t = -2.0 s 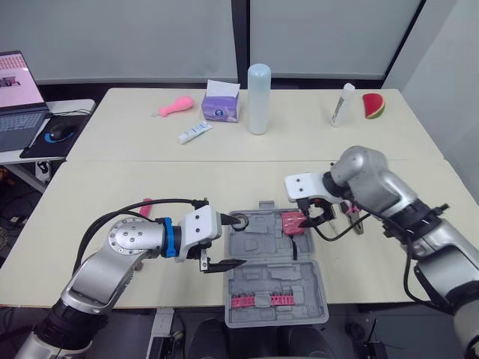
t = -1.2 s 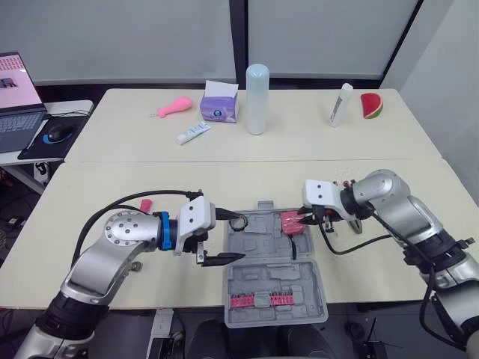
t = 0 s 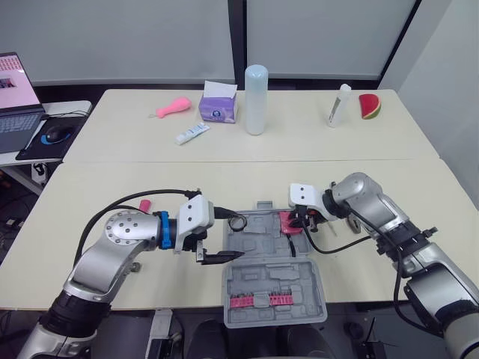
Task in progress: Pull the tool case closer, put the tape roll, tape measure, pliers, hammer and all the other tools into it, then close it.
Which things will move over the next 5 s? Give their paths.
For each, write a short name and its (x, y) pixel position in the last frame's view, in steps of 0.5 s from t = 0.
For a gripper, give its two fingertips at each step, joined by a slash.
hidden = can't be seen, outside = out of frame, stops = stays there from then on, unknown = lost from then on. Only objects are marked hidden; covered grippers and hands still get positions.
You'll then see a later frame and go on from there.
pink and black pliers: (350, 209) (350, 209) (350, 209) (350, 209) (350, 209) (350, 209) (350, 209) (350, 209) (350, 209) (340, 199) (290, 227)
left gripper: (240, 215)/(245, 253) (180, 203)/(200, 228) (120, 223)/(150, 234) (80, 252)/(116, 252) (89, 256)/(123, 263) (138, 241)/(163, 262) (205, 215)/(218, 250) (233, 204)/(241, 245) (234, 204)/(242, 245) (214, 218)/(218, 258) (200, 229)/(199, 270)
right gripper: (289, 225)/(288, 218) (326, 207)/(330, 198) (382, 226)/(403, 219) (416, 248)/(456, 244) (407, 254)/(446, 250) (385, 249)/(416, 244) (359, 232)/(379, 228) (350, 224)/(363, 221) (352, 221)/(359, 219) (349, 215)/(357, 208) (311, 234)/(312, 222)

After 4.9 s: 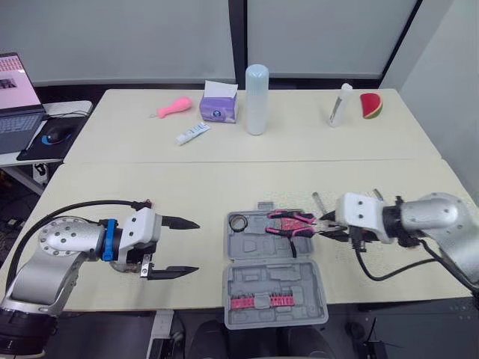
grey tool case: (275, 268) (275, 268) (275, 268) (275, 268) (275, 268) (275, 268) (275, 268) (275, 266) (275, 265) (275, 263) (274, 251)
pink tape measure: (293, 223) (293, 223) hidden hidden hidden hidden (293, 223) (294, 222) (295, 221) (296, 221) (295, 212)
black tape roll: (239, 223) (239, 223) (239, 223) (239, 223) (239, 223) (239, 223) (239, 223) (240, 221) (241, 220) (242, 218) (242, 209)
pink and black pliers: (296, 224) (265, 238) (259, 242) (257, 244) (259, 244) (261, 244) (263, 244) (263, 243) (264, 241) (265, 240) (264, 229)
left gripper: (200, 227)/(199, 268) (200, 233)/(198, 275) (201, 232)/(200, 273) (202, 230)/(202, 271) (201, 229)/(203, 269) (198, 227)/(203, 265) (196, 226)/(204, 262) (209, 235)/(215, 260) (222, 245)/(226, 258) (235, 254)/(237, 256) (236, 242)/(237, 245)
right gripper: (318, 233)/(320, 219) (281, 242)/(284, 234) (275, 244)/(277, 237) (270, 245)/(266, 227) (269, 237)/(264, 218) (272, 225)/(269, 214) (274, 213)/(274, 210) (286, 227)/(286, 224) (297, 241)/(298, 239) (309, 255)/(311, 253) (307, 243)/(308, 241)

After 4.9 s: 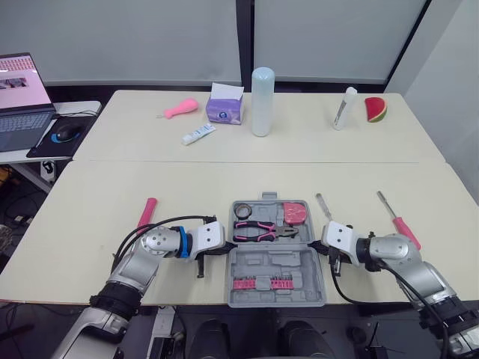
grey tool case: (275, 254) (271, 242) (269, 237) stops
pink tape measure: (295, 213) (293, 205) (292, 201) stops
black tape roll: (242, 211) (242, 201) (242, 197) stops
pink and black pliers: (264, 231) (263, 221) (262, 217) stops
left gripper: (237, 245)/(237, 247) (235, 233)/(236, 236) (234, 228)/(235, 230) (217, 225)/(218, 227) (155, 228)/(166, 241) (111, 240)/(130, 262) (104, 247)/(124, 270) (110, 242)/(127, 269) (174, 221)/(181, 257) (214, 212)/(217, 252) (225, 207)/(227, 248)
right gripper: (308, 245)/(309, 243) (304, 236)/(306, 234) (303, 232)/(304, 229) (318, 226)/(319, 223) (380, 242)/(388, 233) (422, 256)/(441, 234) (423, 256)/(445, 228) (419, 256)/(440, 228) (396, 251)/(420, 225) (339, 227)/(365, 211) (319, 217)/(343, 207)

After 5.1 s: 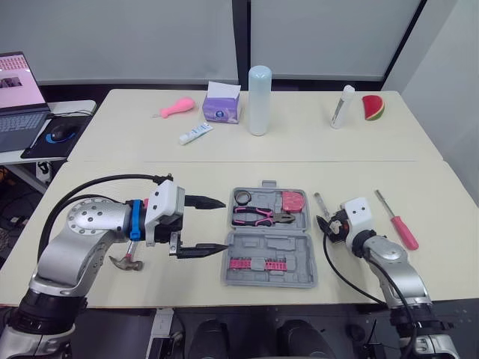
clear tester screwdriver: (326, 214) (326, 214) (335, 204) (291, 232) (269, 235) (259, 237) stops
left gripper: (226, 206)/(228, 247) (228, 203)/(231, 243) (219, 206)/(222, 245) (201, 223)/(200, 263) (201, 223)/(200, 263) (203, 224)/(202, 263) (205, 224)/(204, 263) (208, 222)/(208, 262) (207, 224)/(207, 264) (186, 233)/(190, 269) (136, 250)/(150, 276)
right gripper: (317, 216)/(341, 207) (323, 214)/(329, 212) (333, 206)/(338, 203) (297, 236)/(298, 229) (271, 238)/(272, 232) (260, 238)/(260, 233) (258, 238)/(259, 232) (257, 238)/(258, 234) (257, 239)/(258, 235) (282, 244)/(287, 237) (344, 256)/(361, 243)

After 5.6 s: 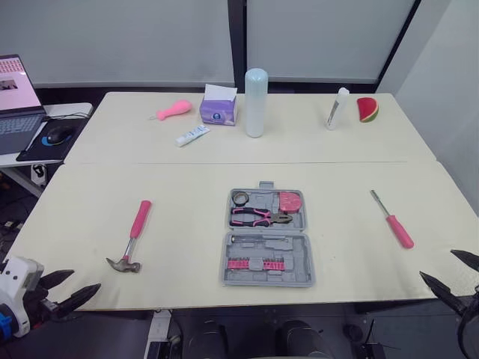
pink-handled hammer: (135, 236) (135, 236) (135, 236) (136, 236) (137, 236) (157, 238) (189, 241) (188, 240) (192, 239) (185, 233) (175, 226)
left gripper: (75, 271)/(101, 284) (75, 268)/(104, 277) (86, 251)/(117, 255) (106, 244)/(129, 245) (128, 239)/(140, 240) (155, 240)/(163, 240) (186, 243)/(193, 243) (185, 229)/(190, 240) (188, 205)/(190, 235) (183, 208)/(185, 232) (176, 219)/(180, 230)
right gripper: (419, 271)/(451, 251) (412, 267)/(437, 239) (350, 251)/(358, 210) (323, 248)/(325, 203) (308, 250)/(308, 203) (304, 252)/(303, 205) (308, 255)/(307, 209) (307, 257)/(307, 210) (303, 258)/(306, 212) (298, 258)/(302, 213) (293, 259)/(297, 214)

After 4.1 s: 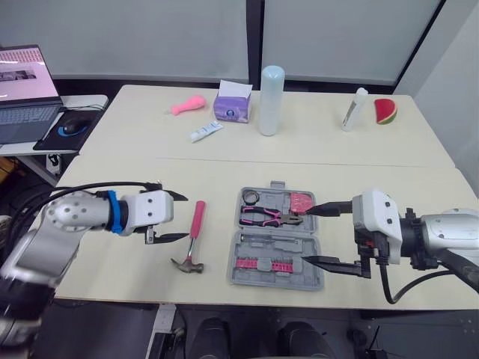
pink-handled hammer: (192, 239) (183, 232) (173, 225) (163, 218) (145, 241) (155, 245) (166, 239) (170, 235) (172, 234) (172, 234) (168, 234)
left gripper: (189, 200)/(189, 234) (182, 210)/(184, 232) (175, 221)/(179, 230) (168, 232)/(174, 227) (166, 240)/(169, 241) (170, 229)/(174, 232) (174, 221)/(180, 221) (172, 219)/(184, 218) (165, 219)/(192, 218) (169, 219)/(190, 219) (176, 216)/(182, 218)
right gripper: (302, 258)/(305, 212) (297, 259)/(301, 213) (292, 259)/(296, 214) (287, 260)/(291, 215) (276, 260)/(279, 216) (267, 256)/(272, 213) (263, 250)/(270, 209) (262, 244)/(271, 205) (264, 241)/(273, 202) (265, 240)/(275, 202) (269, 237)/(281, 199)

